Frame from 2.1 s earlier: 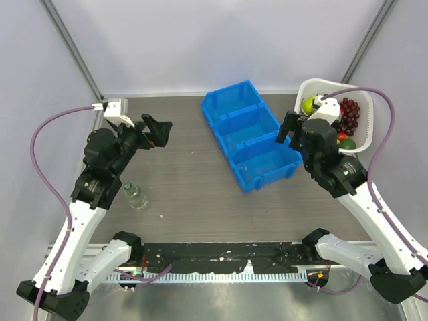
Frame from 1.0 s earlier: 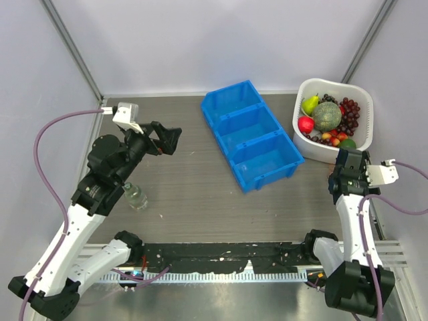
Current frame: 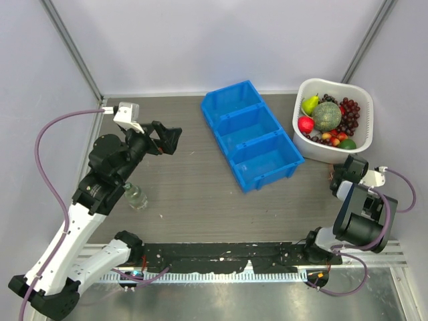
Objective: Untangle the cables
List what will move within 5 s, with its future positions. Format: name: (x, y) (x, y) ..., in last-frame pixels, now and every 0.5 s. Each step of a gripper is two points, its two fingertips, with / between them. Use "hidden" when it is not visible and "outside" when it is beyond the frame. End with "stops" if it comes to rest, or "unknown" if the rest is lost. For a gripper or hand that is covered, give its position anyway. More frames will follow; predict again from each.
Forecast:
white cable: (334, 175) (316, 182) (283, 205) (232, 199) (201, 174) (203, 191) (203, 191) (203, 191) (203, 191) (202, 187) (192, 172)
white cable: (334, 175) (316, 183) (282, 207) (232, 201) (201, 176) (204, 193) (204, 193) (204, 193) (204, 193) (203, 189) (190, 169)
white cable: (334, 175) (316, 183) (282, 207) (232, 200) (201, 175) (204, 193) (204, 193) (204, 193) (204, 192) (203, 188) (193, 171)
thin orange cable: (334, 175) (316, 183) (282, 206) (230, 204) (198, 180) (203, 197) (203, 197) (203, 197) (203, 196) (201, 193) (184, 183)
bunched orange cable: (334, 176) (318, 183) (284, 208) (234, 204) (203, 180) (203, 196) (203, 196) (203, 196) (203, 196) (204, 192) (199, 178)
robot's left gripper: (156, 124)/(181, 128) (159, 125)/(183, 129) (163, 126)/(187, 130) (166, 129)/(189, 133) (161, 126)/(184, 131) (171, 138)/(189, 137) (194, 183)/(202, 182) (194, 184)/(201, 183) (196, 184)/(200, 183) (192, 173)/(193, 173) (177, 151)/(178, 151)
robot's right gripper: (340, 169)/(342, 180) (323, 180)/(323, 183) (284, 205)/(285, 207) (222, 205)/(224, 205) (197, 179)/(205, 179) (209, 189)/(215, 188) (210, 195)/(216, 194) (212, 193)/(216, 192) (209, 189)/(212, 189) (213, 191)/(213, 191) (211, 191)/(216, 190)

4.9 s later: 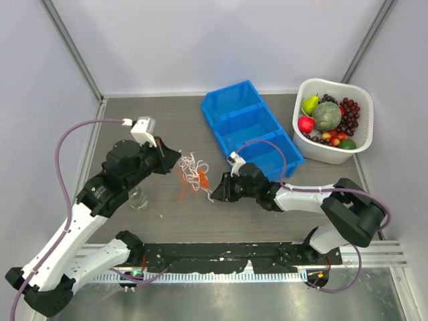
white cable: (194, 174) (188, 175) (184, 178) (184, 182) (186, 187) (189, 191) (189, 191) (192, 191) stops
white cable: (193, 171) (187, 174) (183, 180) (182, 186) (184, 191) (185, 196) (186, 196) (190, 198) (193, 202) (191, 206) hidden
white cable: (195, 173) (189, 175) (184, 179) (185, 183) (188, 186) (191, 190) (191, 190) (193, 190) (195, 192) (194, 194) hidden
thin orange cable: (187, 183) (181, 184) (176, 186) (177, 190) (182, 194) (187, 197) (188, 198) (191, 198) (194, 200) (193, 202) (187, 197)
bunched orange cable: (201, 179) (193, 181) (186, 184) (184, 188) (186, 192) (188, 197) (190, 198) (193, 198) (196, 200) (195, 203) hidden
robot's left gripper: (179, 153)/(180, 153) (176, 154)/(176, 154) (180, 157)/(180, 157) (175, 154)/(176, 154) (177, 179)/(192, 179) (166, 195)/(180, 193) (177, 199)/(184, 199) (193, 204)/(193, 204) (196, 201)/(198, 201) (191, 197)/(199, 196) (160, 185)/(176, 181)
robot's right gripper: (212, 196)/(215, 195) (199, 167)/(205, 165) (184, 159)/(187, 158) (206, 178)/(208, 178) (210, 185)/(216, 184) (205, 193)/(211, 192) (204, 193)/(209, 191) (205, 194)/(210, 193) (201, 200)/(206, 199) (200, 209)/(205, 207) (179, 217)/(185, 214)

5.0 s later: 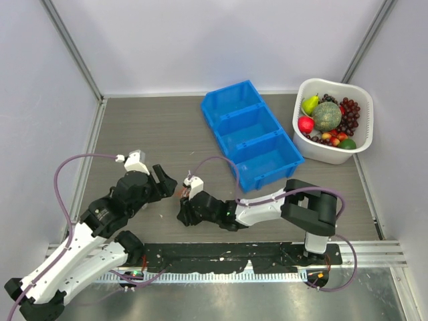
white cable: (193, 195) (193, 193) (212, 199) (206, 184) (207, 166) (203, 148) (200, 133) (198, 129) (196, 126) (218, 124) (246, 122)
white cable: hidden (193, 197) (218, 212) (207, 192) (211, 189) (209, 194) (207, 198) (207, 199) (206, 200) (204, 200) (203, 201)
white cable: hidden (193, 193) (213, 205) (209, 185) (211, 182) (207, 185) (205, 187) (205, 189) (205, 190) stops
thin orange cable: (186, 197) (191, 197) (212, 207) (212, 182) (220, 184) (226, 200) (231, 213) stops
bunched orange cable: hidden (197, 197) (217, 202) (214, 179) (214, 173) (208, 175) (204, 177) (204, 179) (205, 181) (204, 184) (203, 187)
robot's left gripper: (160, 186)/(176, 181) (166, 188)/(183, 185) (175, 165)/(189, 173) (195, 155)/(208, 165) (196, 171)/(207, 174) (189, 184)/(200, 185) (185, 172)/(202, 175) (187, 163)/(202, 174) (208, 163)/(218, 168) (194, 183)/(203, 184) (190, 173)/(206, 176)
robot's right gripper: (178, 217)/(185, 213) (192, 211)/(192, 211) (192, 163)/(192, 163) (184, 153)/(184, 153) (171, 128)/(171, 128) (176, 88)/(176, 88) (181, 84)/(181, 84) (183, 100)/(183, 100) (180, 90)/(180, 90) (206, 58)/(206, 58) (238, 62)/(238, 62)

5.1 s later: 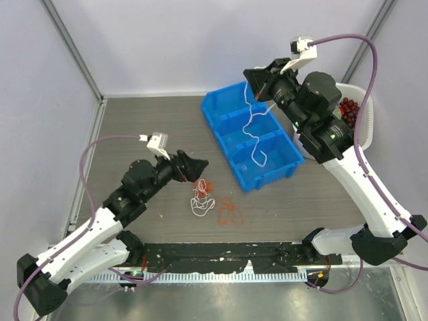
white cable: (255, 121) (257, 142) (256, 163) hidden (258, 167) (258, 167) (258, 167) hidden (258, 167) stops
white cable: (201, 191) (201, 191) (201, 191) (201, 191) (201, 191) (201, 191) (202, 193) (201, 199) (192, 195) stops
thin orange cable: (229, 213) (229, 213) (229, 213) (229, 213) (229, 213) (229, 213) (229, 205) (227, 180) (227, 143) stops
robot's left gripper: (189, 157)/(207, 161) (187, 124)/(210, 132) (181, 141)/(205, 151) (184, 142)/(207, 152) (189, 146)/(210, 155) (199, 153)/(217, 158) (215, 185)/(224, 183) (214, 199)/(221, 197) (204, 179)/(217, 181) (218, 165)/(229, 178) (236, 176)/(243, 185)
robot's right gripper: (246, 71)/(246, 71) (260, 99)/(260, 99) (257, 144)/(261, 144) (252, 157)/(264, 157) (219, 200)/(230, 195) (223, 203)/(229, 200) (227, 197)/(227, 197) (227, 160)/(227, 160) (233, 127)/(233, 127) (232, 130)/(232, 130) (230, 131)/(230, 131)

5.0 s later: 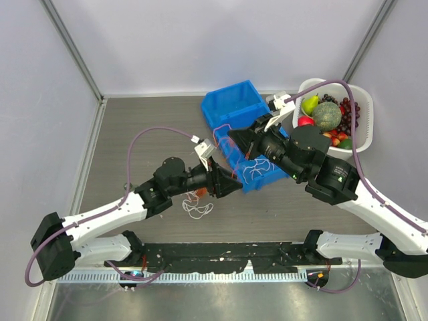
thin orange cable: (229, 144) (231, 139) (234, 135) (242, 120) (258, 82) (262, 79) (248, 124) (245, 135) stops
robot's left gripper: (236, 176)/(242, 183) (232, 178)/(232, 178) (209, 193)/(210, 193) (213, 179)/(226, 184) (197, 177)/(215, 183) (198, 182)/(215, 188) (195, 182)/(214, 188) (191, 185)/(211, 188) (179, 193)/(197, 193) (175, 206)/(191, 204) (179, 206)/(192, 205)
robot's right gripper: (229, 131)/(230, 131) (230, 128)/(230, 127) (245, 110)/(245, 110) (253, 94)/(253, 94) (281, 31)/(281, 31) (268, 40)/(268, 40) (263, 102)/(263, 102) (248, 131)/(256, 132) (221, 169)/(231, 166) (212, 203)/(220, 200) (203, 206)/(210, 204)

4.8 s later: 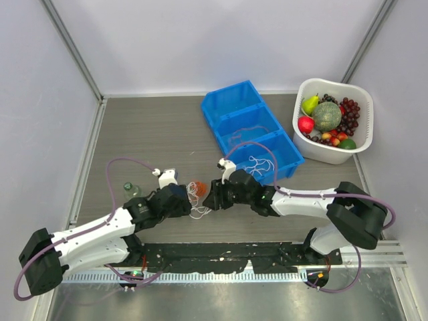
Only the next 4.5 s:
white cable: (197, 207) (197, 207) (197, 207) (198, 207) (203, 206) (210, 192) (200, 185) (204, 175) (201, 157) (219, 125)
white cable: (193, 191) (193, 191) (193, 191) (194, 192) (201, 194) (209, 195) (213, 200) (213, 198) (209, 194) (207, 193)
bunched orange cable: (199, 189) (199, 189) (199, 189) (200, 189) (202, 190) (205, 200) (210, 208) (210, 205) (204, 199) (201, 197)
robot's left gripper: (178, 206)/(191, 205) (180, 205)/(193, 204) (180, 205)/(193, 203) (181, 205)/(193, 203) (185, 189)/(200, 190) (206, 163)/(218, 173) (204, 164)/(214, 178) (200, 163)/(213, 174) (203, 168)/(212, 170) (190, 178)/(199, 179)
robot's right gripper: (204, 203)/(211, 201) (202, 209)/(207, 208) (204, 208)/(210, 207) (203, 208)/(207, 207) (205, 197)/(205, 197) (209, 170)/(210, 170) (209, 160)/(210, 160) (204, 158)/(205, 158) (198, 128)/(198, 128) (231, 72)/(231, 72)

